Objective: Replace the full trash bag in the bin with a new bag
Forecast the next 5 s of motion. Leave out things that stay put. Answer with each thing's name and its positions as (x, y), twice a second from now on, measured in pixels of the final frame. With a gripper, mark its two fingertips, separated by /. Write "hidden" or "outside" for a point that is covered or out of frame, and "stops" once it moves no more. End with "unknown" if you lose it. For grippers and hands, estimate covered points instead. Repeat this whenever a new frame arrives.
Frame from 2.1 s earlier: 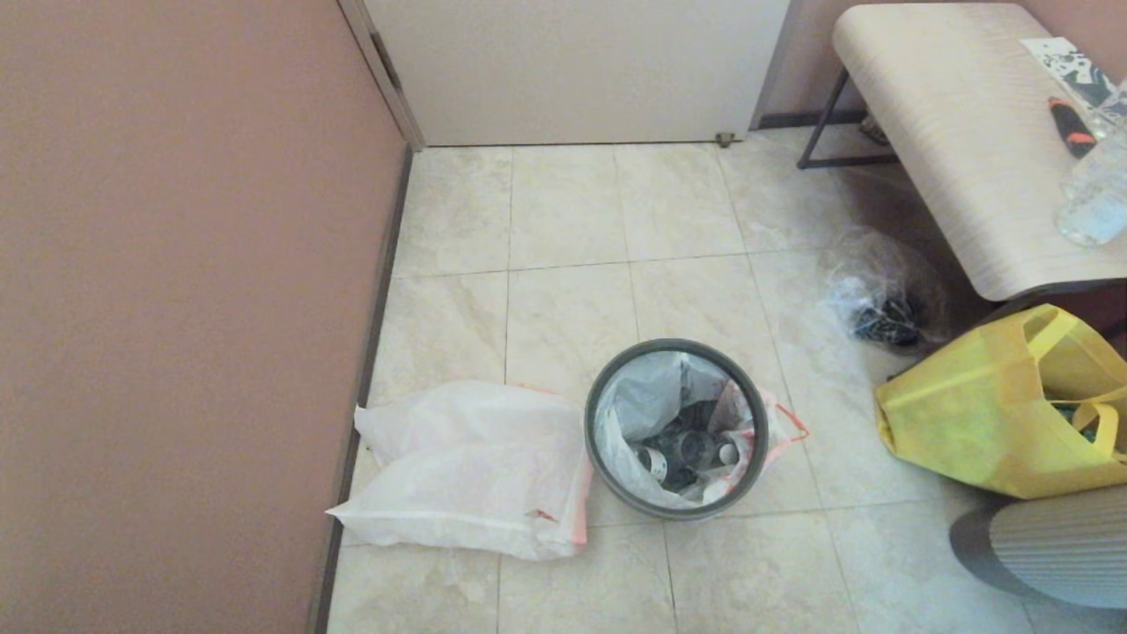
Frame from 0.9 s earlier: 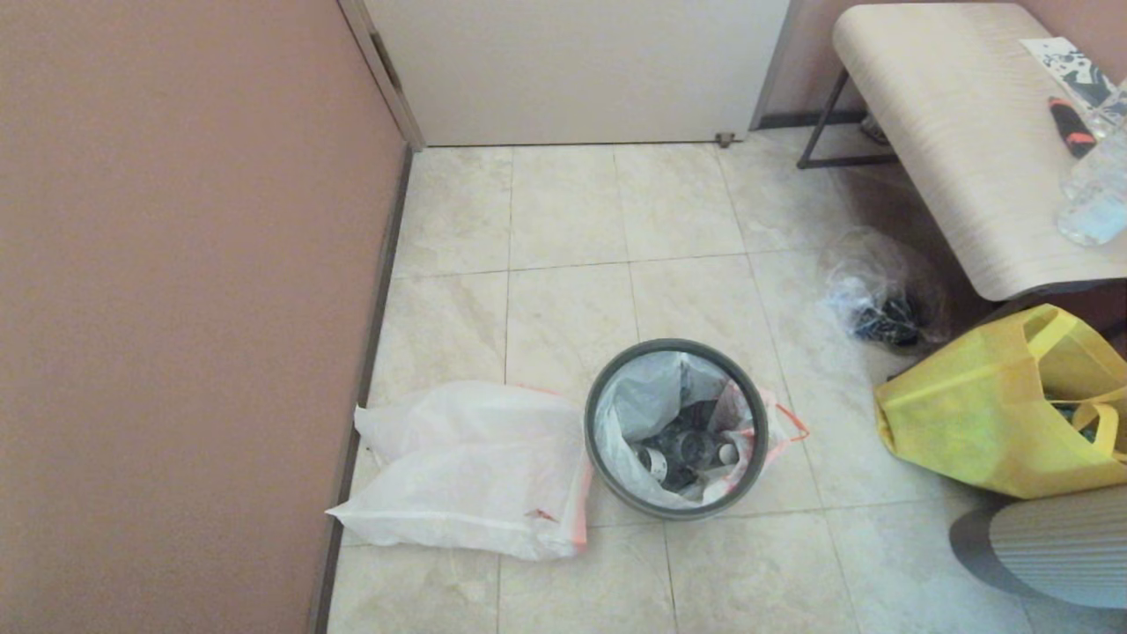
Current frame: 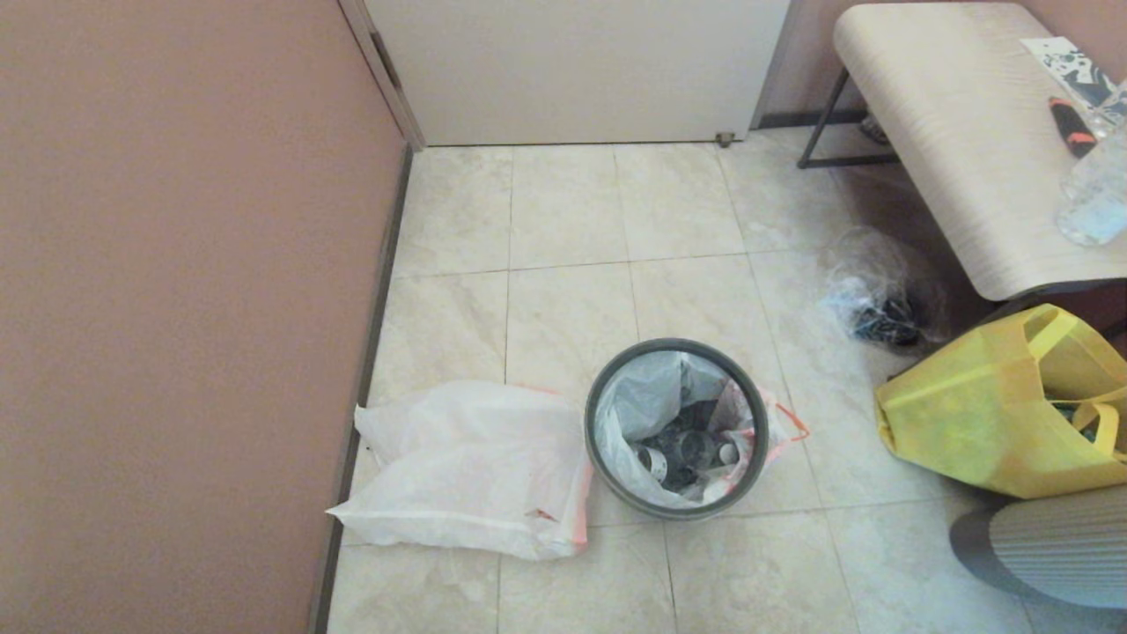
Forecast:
robot's right gripper: outside (940, 409)/(942, 409) (800, 426)/(803, 426) (745, 427)/(787, 428) (761, 427)/(762, 428) (766, 421)/(767, 421) (766, 418)/(767, 418) (781, 423)/(783, 423) (783, 426)/(784, 426) (743, 411)/(785, 413) (764, 415)/(766, 415)

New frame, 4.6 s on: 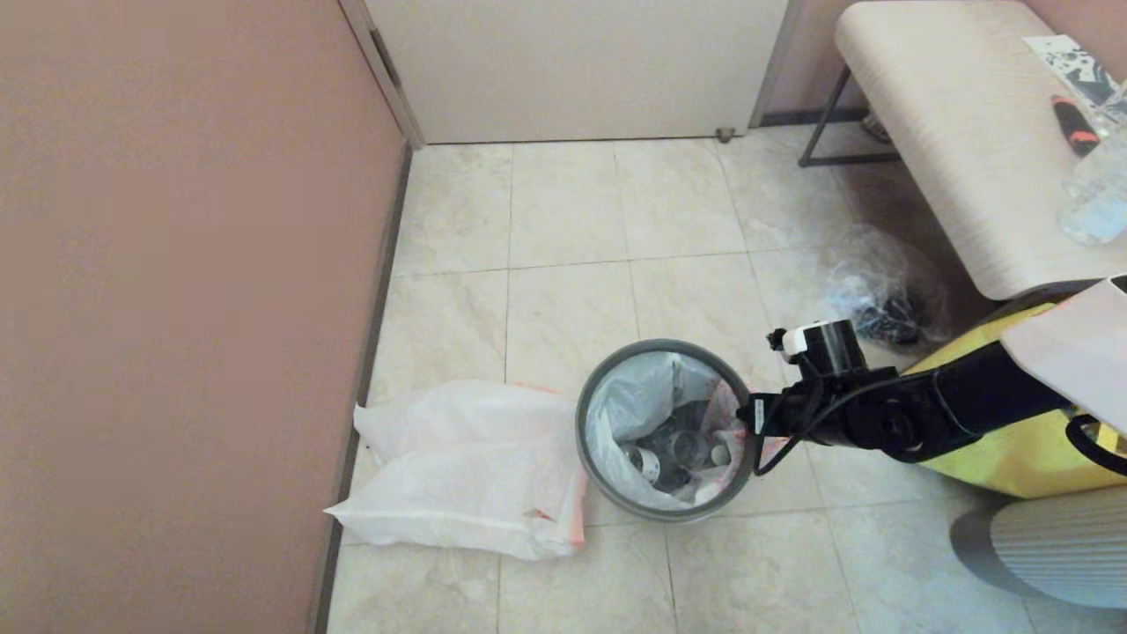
gray bin rim ring: (667, 430) (662, 430) (657, 430) (667, 462) (777, 535) (878, 577) (877, 582) (841, 574) (808, 563) (799, 560) (799, 560)
robot's right gripper: (745, 409)/(790, 411) (761, 415)/(763, 415) (748, 409)/(750, 409) (761, 426)/(763, 426) (885, 498)/(888, 497) (1021, 566)/(1024, 566) (985, 582)/(988, 583) (904, 530)/(907, 530) (895, 555)/(941, 548) (962, 578)/(964, 578) (1034, 557)/(1036, 557)

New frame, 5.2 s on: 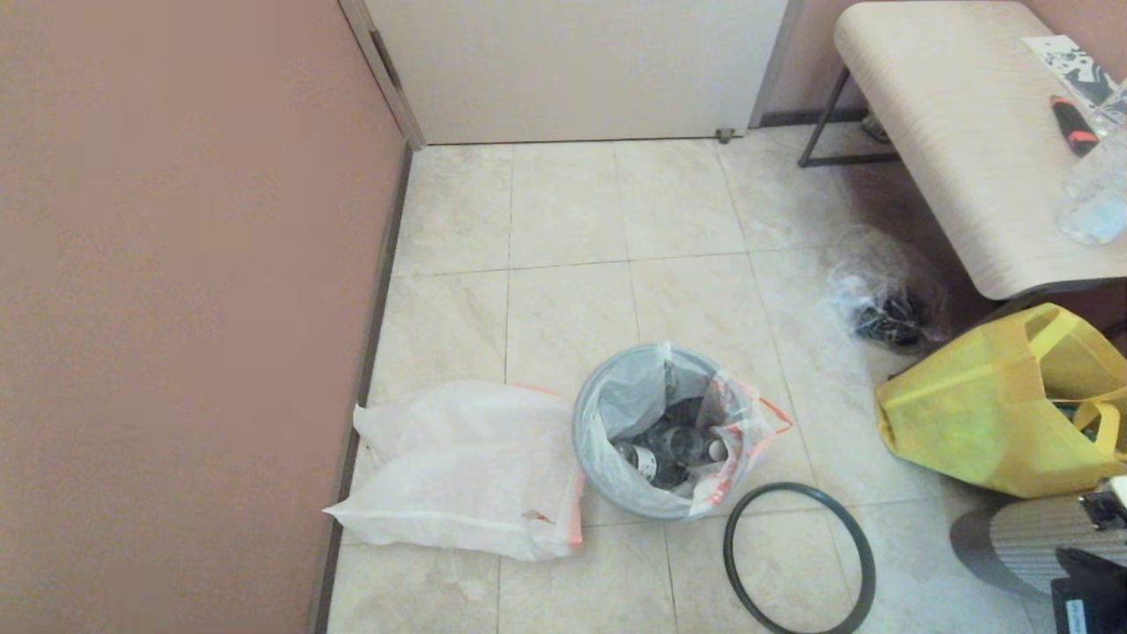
robot's left gripper: outside outside outside (42, 611)/(44, 612) (340, 512)/(342, 513) (520, 458)/(521, 458) (561, 429)/(567, 430) (553, 419)/(594, 424) (563, 421)/(603, 425) (577, 427)/(583, 428) (564, 427)/(570, 427)
robot's right gripper: (1071, 554)/(1073, 554) (1116, 543)/(1118, 543) outside outside (1105, 534)/(1108, 534) (1011, 517)/(1013, 517) (912, 468)/(914, 468) (897, 481)/(899, 481) (875, 491)/(877, 491) (867, 491)/(868, 491) (817, 484)/(819, 484)

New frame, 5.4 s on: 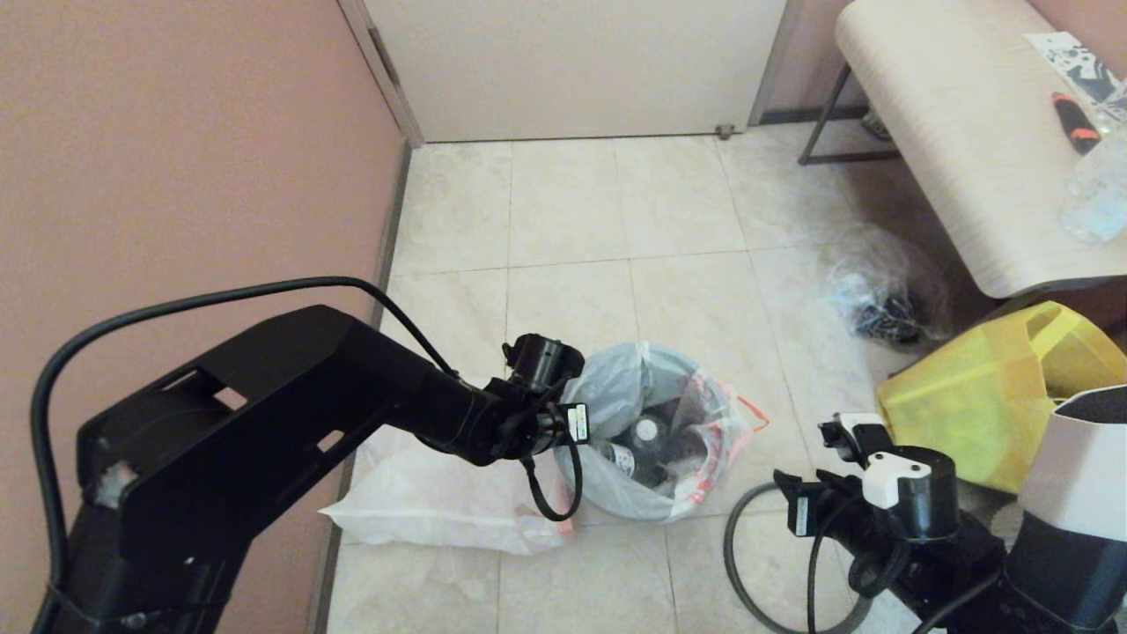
robot's left gripper: (558, 423)/(565, 423) (561, 422)/(567, 422) (555, 430)/(561, 430) (556, 434)/(562, 434) (554, 435)/(560, 435) (556, 436)/(562, 436) (562, 443)/(568, 443) stops
robot's right gripper: (784, 473)/(824, 472) (761, 433)/(820, 433) (755, 420)/(819, 420) (748, 413)/(801, 410) (771, 416)/(773, 416) (748, 408)/(749, 408) (723, 402)/(724, 402) (700, 387)/(702, 387) (689, 373)/(690, 373) (698, 401)/(700, 400) (671, 403)/(710, 393)

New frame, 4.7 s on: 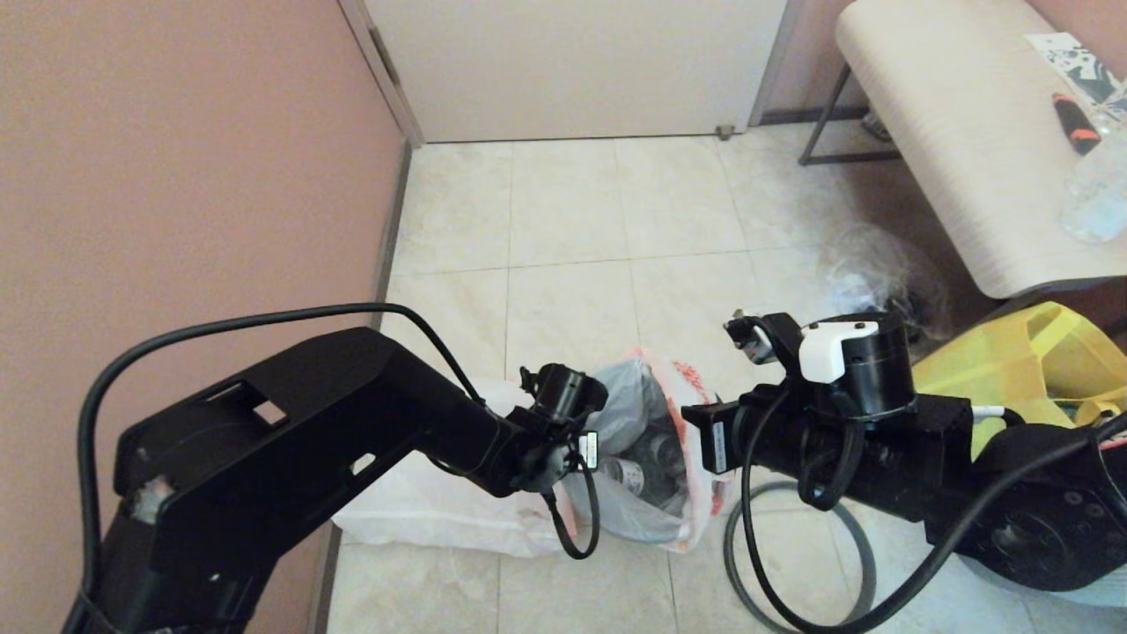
white trash bag with red print: (636, 449) (636, 449) (636, 449) (636, 449) (636, 449) (634, 451) (633, 454) (631, 455) (625, 456) (624, 450) (638, 415)
robot's left gripper: (560, 447)/(566, 447) (561, 446)/(567, 447) (564, 443)/(570, 443) (563, 444)/(569, 444) (562, 444)/(568, 444) (561, 444)/(567, 444) (561, 445)/(567, 445) (552, 453)/(570, 454) (530, 443)/(580, 442) (481, 467)/(532, 461) (479, 505)/(480, 505)
robot's right gripper: (691, 405)/(700, 402) (663, 406)/(711, 394) (638, 427)/(700, 408) (610, 452)/(672, 431) (608, 430)/(663, 414) (609, 439)/(638, 435) (625, 411)/(626, 412) (638, 391)/(638, 391) (642, 377)/(643, 377) (647, 355)/(647, 355) (637, 291)/(638, 292)

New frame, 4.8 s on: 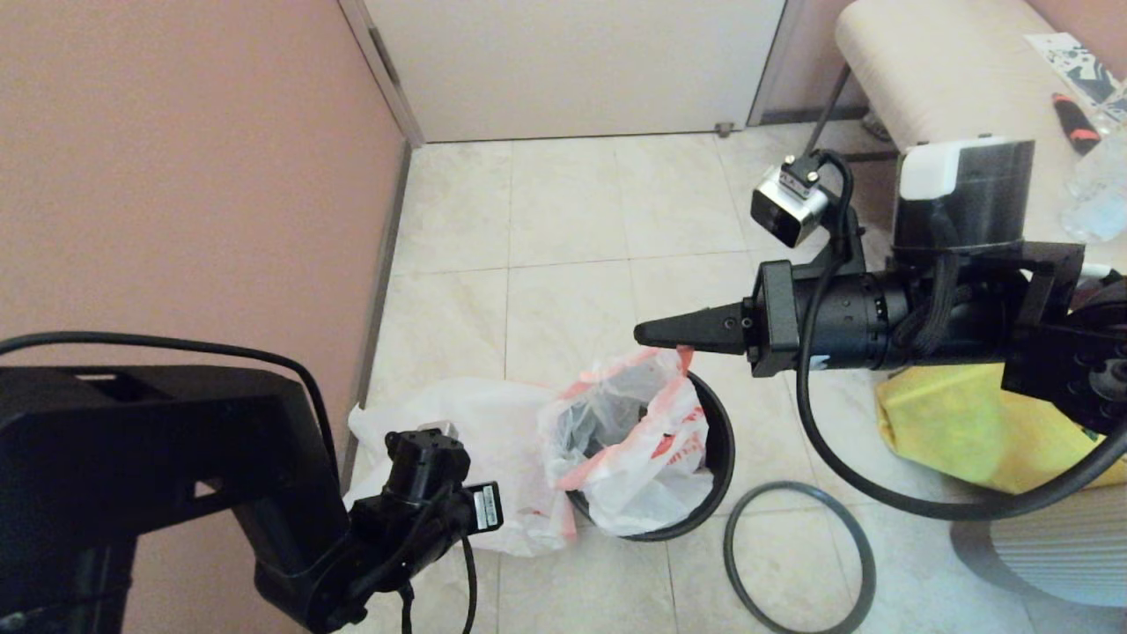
white trash bag with red print: (627, 442) (655, 374) (704, 293) (787, 215) (775, 298) (769, 352) stops
robot's left gripper: (475, 495)/(487, 493) (478, 520)/(479, 520) (479, 523)/(480, 523) (478, 525)/(480, 525) (480, 518)/(481, 518) (481, 520)/(483, 520) stops
robot's right gripper: (638, 326)/(639, 327) (659, 177)/(660, 179) outside outside (901, 92)/(903, 93) (882, 280)/(891, 280) (862, 306)/(918, 307) (943, 356)/(999, 363) outside outside outside

